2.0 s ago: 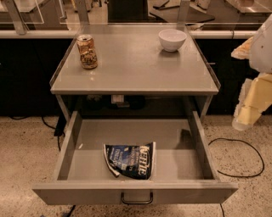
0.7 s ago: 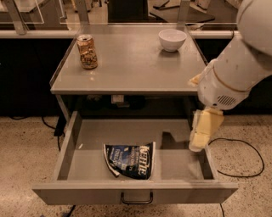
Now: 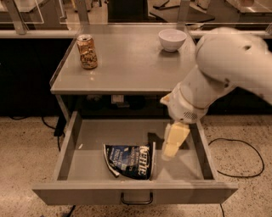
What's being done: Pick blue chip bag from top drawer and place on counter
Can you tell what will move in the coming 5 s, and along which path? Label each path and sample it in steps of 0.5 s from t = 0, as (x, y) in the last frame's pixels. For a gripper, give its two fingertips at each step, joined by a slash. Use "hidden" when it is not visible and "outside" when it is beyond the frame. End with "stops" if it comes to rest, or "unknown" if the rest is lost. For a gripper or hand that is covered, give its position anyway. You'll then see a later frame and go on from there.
robot gripper: (166, 158)/(161, 101) (150, 168)/(145, 112) (134, 178)/(130, 123) (134, 179)/(130, 123) (133, 183)/(129, 124) (133, 185)/(129, 129) (133, 186)/(130, 131) (134, 176)/(130, 122) (133, 168)/(127, 116) (127, 170)/(121, 122) (124, 173)/(118, 127)

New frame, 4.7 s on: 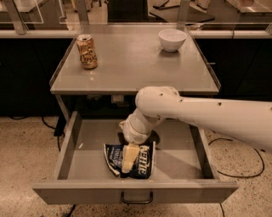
blue chip bag: (130, 161) (129, 160) (129, 160) (128, 160) (128, 159) (128, 158) (128, 158) (131, 153) (133, 146) (133, 141) (135, 132)
robot gripper: (125, 171)/(119, 124) (123, 173)/(118, 129) (121, 175)/(117, 134) (119, 176)/(115, 137) (118, 174)/(114, 139) (116, 172)/(113, 140) (116, 168)/(113, 145) (118, 159)/(116, 144) (121, 151)/(119, 136) (121, 145)/(119, 131) (122, 137)/(121, 123)

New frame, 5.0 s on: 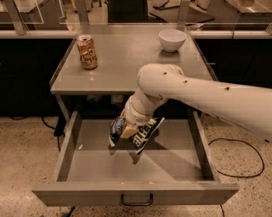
blue chip bag: (135, 132) (142, 123) (144, 111) (143, 97) (146, 73) (151, 47) (153, 39) (151, 38) (146, 46) (143, 53) (141, 57)
robot gripper: (122, 137)/(121, 123) (129, 129)/(127, 113) (130, 117)/(128, 101) (130, 104)/(127, 88) (132, 82)/(129, 64) (137, 57)/(134, 38) (140, 48)/(137, 30) (139, 46)/(136, 30) (136, 51)/(133, 36) (133, 58)/(130, 42) (131, 62)/(129, 47)

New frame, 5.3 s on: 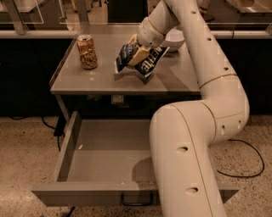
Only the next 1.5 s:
blue chip bag: (140, 59) (140, 60) (140, 60) (138, 67)
robot gripper: (130, 64)/(128, 50) (130, 65)/(128, 50) (130, 65)/(128, 50) (137, 73)/(125, 40)

